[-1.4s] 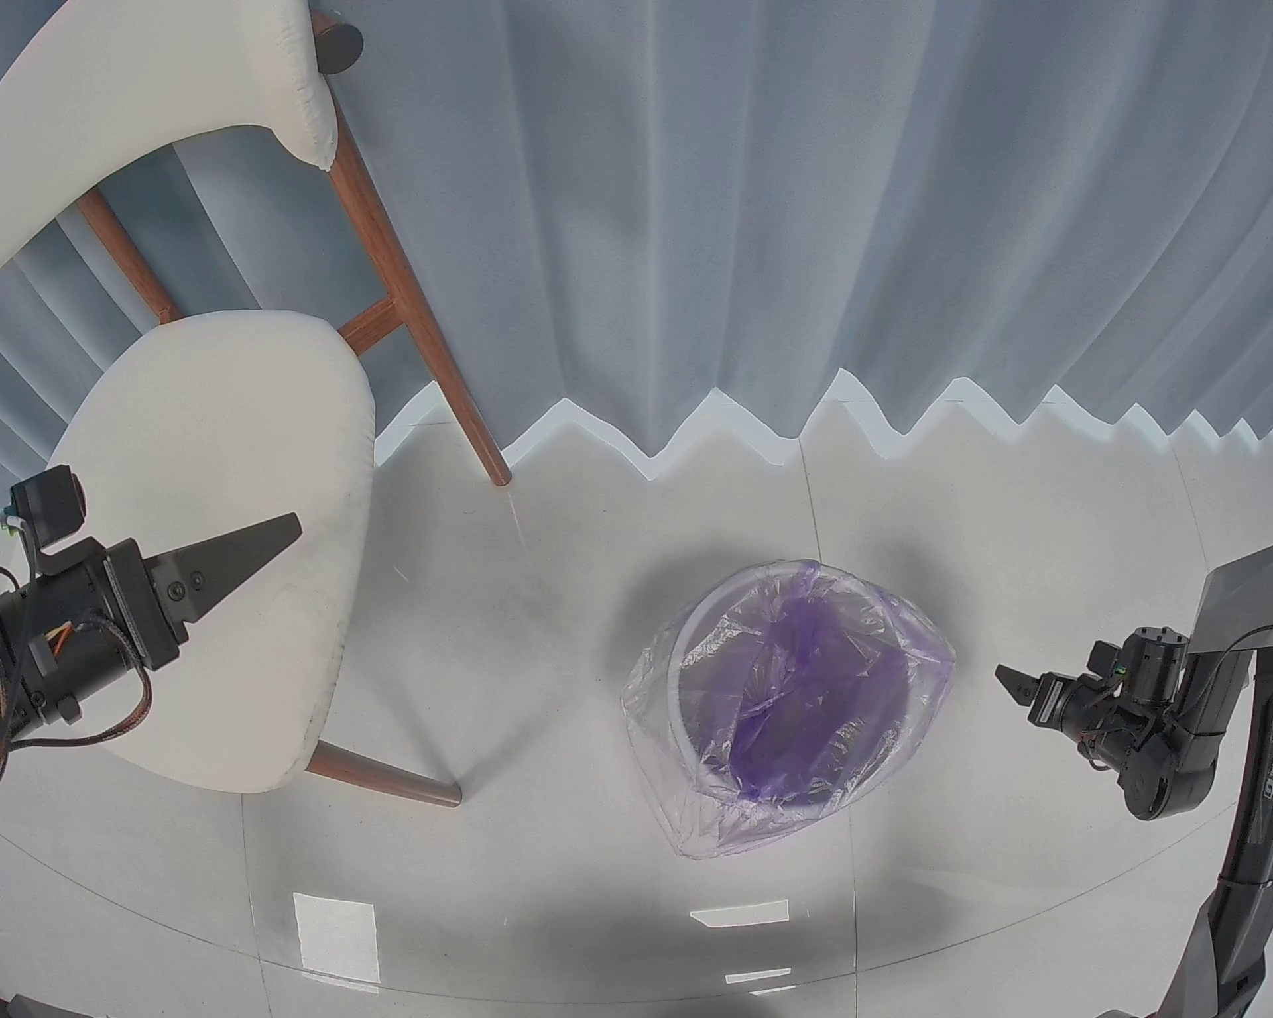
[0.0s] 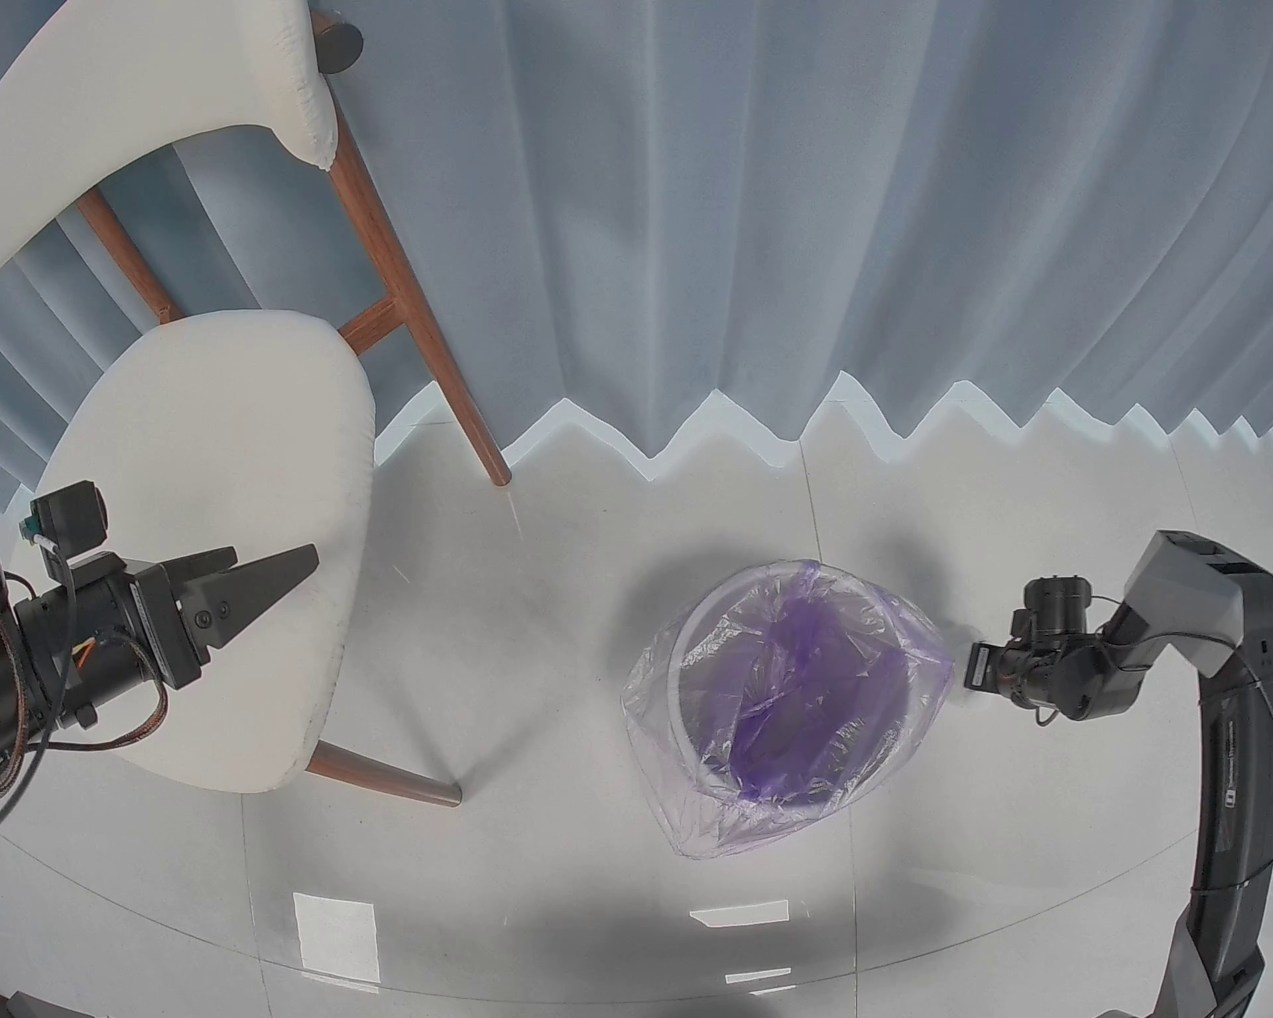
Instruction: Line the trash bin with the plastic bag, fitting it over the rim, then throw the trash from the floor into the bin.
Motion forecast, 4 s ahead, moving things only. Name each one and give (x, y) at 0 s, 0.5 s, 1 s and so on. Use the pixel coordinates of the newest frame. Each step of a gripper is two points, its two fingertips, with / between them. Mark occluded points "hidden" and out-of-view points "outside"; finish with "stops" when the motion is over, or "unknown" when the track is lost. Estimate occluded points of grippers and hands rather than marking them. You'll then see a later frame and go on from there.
crumpled white paper: hidden (1072, 589) (972, 620) (872, 651) (819, 675) (800, 694) (784, 711) stops
robot's left gripper: (233, 551)/(308, 555) (199, 547)/(272, 547) (104, 698)/(177, 727) (59, 847)/(145, 883) (62, 856)/(153, 904) stops
robot's right gripper: (975, 668)/(980, 669) (1082, 599)/(1086, 600) (1014, 600)/(1018, 598) (884, 664)/(889, 661) (823, 670)/(829, 668) (817, 693)/(824, 691) (809, 655)/(876, 630) (982, 560)/(1039, 551) (1180, 672)/(1226, 642)

